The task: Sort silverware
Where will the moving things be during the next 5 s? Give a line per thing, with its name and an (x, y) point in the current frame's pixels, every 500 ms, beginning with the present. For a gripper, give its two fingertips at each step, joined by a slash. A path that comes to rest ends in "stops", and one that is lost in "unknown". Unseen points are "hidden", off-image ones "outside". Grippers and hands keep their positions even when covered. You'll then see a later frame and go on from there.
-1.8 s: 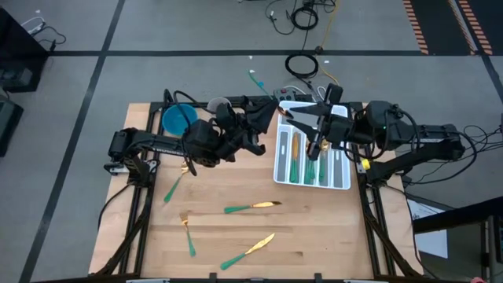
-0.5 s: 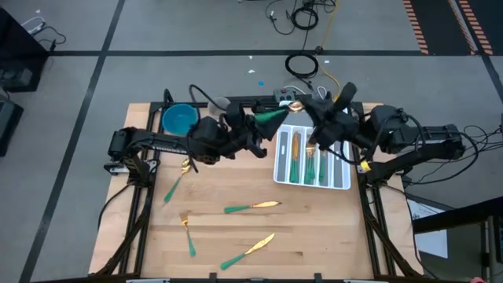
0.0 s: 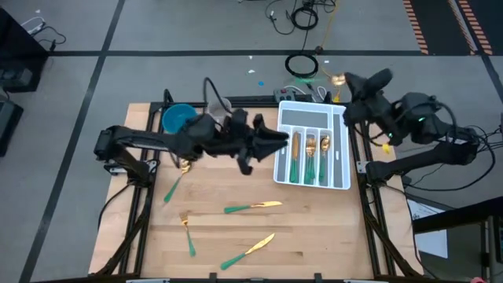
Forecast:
gold spoon with green handle: (320, 80) (336, 119) hidden hidden (324, 161) stops
robot's left gripper: (290, 137)/(288, 143) (261, 130)/(260, 138) (264, 135)/(265, 142) (273, 130)/(274, 137) (273, 129)/(274, 136) (273, 130)/(274, 136) (273, 130)/(274, 136) (271, 126)/(274, 132) (269, 129)/(271, 135) (228, 132)/(233, 136) (210, 146)/(212, 152)
robot's right gripper: (344, 73)/(344, 73) (361, 101)/(361, 101) (352, 129)/(352, 129) (332, 146)/(332, 146) (327, 147)/(327, 147) (324, 145)/(324, 145) (322, 139)/(322, 139) (323, 140)/(321, 139) (324, 131)/(320, 130) (326, 102)/(327, 97) (335, 97)/(338, 92)

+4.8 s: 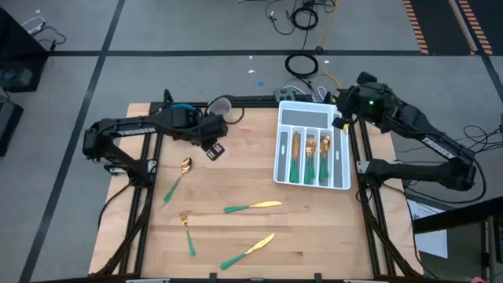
gold spoon with green handle: (178, 180) (178, 180) (178, 180) (176, 180) (172, 182) (171, 185) (171, 185) (172, 186) (173, 188) (177, 180) (215, 164)
robot's left gripper: (207, 136)/(211, 141) (200, 144)/(200, 150) (191, 146)/(190, 151) (189, 152)/(188, 157) (187, 159)/(185, 163) (190, 158)/(188, 163) (187, 161)/(185, 165) (187, 165)/(185, 169) (186, 167)/(186, 167) (189, 158)/(189, 158) (215, 141)/(215, 141)
robot's right gripper: (333, 95)/(336, 91) (335, 106)/(338, 102) (333, 114)/(336, 109) (333, 114)/(336, 110) (335, 117)/(338, 113) (336, 118)/(339, 114) stops

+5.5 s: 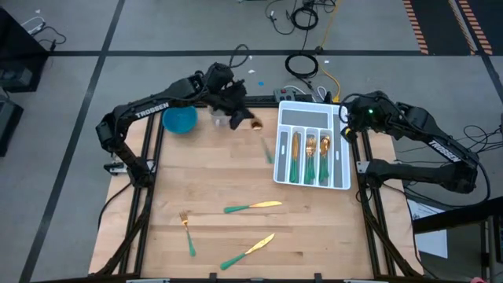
gold spoon with green handle: (262, 140) (290, 142) (310, 145) (312, 150) (311, 153) (311, 153) (311, 153) (311, 153) (312, 153) (314, 146) (322, 139)
robot's left gripper: (253, 117)/(253, 117) (284, 117)/(284, 117) (312, 119)/(312, 119) (324, 121)/(324, 121) (316, 121)/(316, 121) (300, 120)/(301, 123) (275, 117)/(275, 121) (252, 108)/(251, 112) (240, 113)/(240, 119) stops
robot's right gripper: (344, 117)/(348, 113) (362, 115)/(366, 112) (366, 117)/(370, 114) (367, 118)/(371, 115) (360, 125)/(364, 122) (339, 124)/(345, 119) (311, 123)/(314, 118) (309, 121)/(312, 117) (310, 128)/(312, 124) (313, 125)/(314, 125) (324, 108)/(324, 108)

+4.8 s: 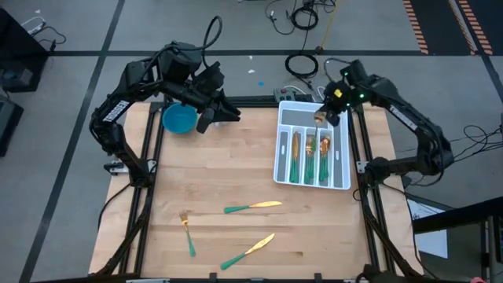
gold spoon with green handle: (316, 137) (332, 141) (323, 160) stops
robot's left gripper: (239, 114)/(239, 120) (238, 115)/(238, 121) (239, 114)/(238, 120) (228, 120)/(228, 126) (220, 157)/(219, 164) (210, 192)/(211, 198) (201, 186)/(203, 192) (192, 171)/(194, 177) (191, 170)/(193, 176) stops
robot's right gripper: (318, 111)/(318, 111) (335, 116)/(335, 116) (344, 116)/(345, 114) (325, 135)/(327, 129) (298, 166)/(296, 157) (292, 177)/(291, 167) (258, 195)/(257, 186) (244, 210)/(241, 201) (247, 213)/(245, 204) (249, 206)/(249, 206) (242, 201)/(242, 201)

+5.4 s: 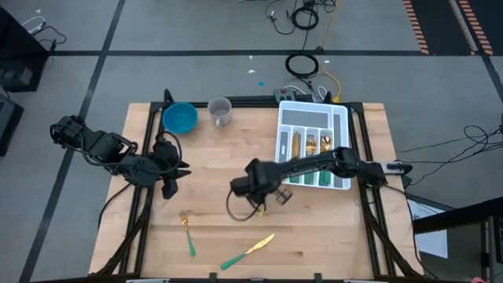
gold knife with green handle: hidden hidden (309, 148) (302, 151) (299, 155) stops
robot's left gripper: (190, 167)/(191, 173) (190, 165)/(192, 171) (191, 158)/(193, 164) (191, 158)/(194, 164) (191, 157)/(194, 163) (191, 157)/(194, 163) (190, 157)/(193, 162) (192, 158)/(195, 164) (191, 163)/(194, 168) stops
robot's right gripper: (270, 183)/(270, 183) (298, 153)/(298, 153) (309, 156)/(309, 156) (303, 159)/(303, 159) (297, 163)/(297, 163) (300, 163)/(295, 162) (287, 158)/(283, 152) (262, 218)/(256, 211) (240, 254)/(234, 247) (237, 256)/(233, 249) (239, 259)/(235, 251)

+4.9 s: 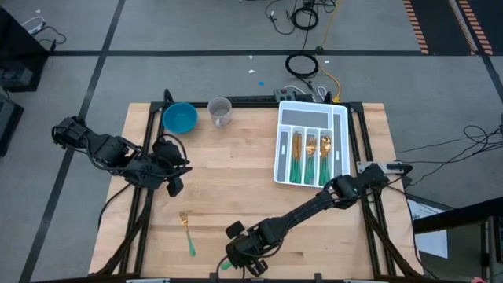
gold knife with green handle: (248, 252) (248, 250) (250, 247) (258, 236) (261, 233) (262, 232) (262, 231) (261, 230) (261, 230) hidden (274, 195)
robot's right gripper: (239, 259)/(235, 252) (243, 257)/(239, 250) (253, 248)/(253, 248) (256, 236)/(256, 236) (263, 229)/(263, 229) (259, 236)/(256, 227) (256, 237)/(254, 229) (257, 233)/(256, 233) (252, 229)/(252, 229) (265, 207)/(265, 207) (265, 195)/(265, 195)

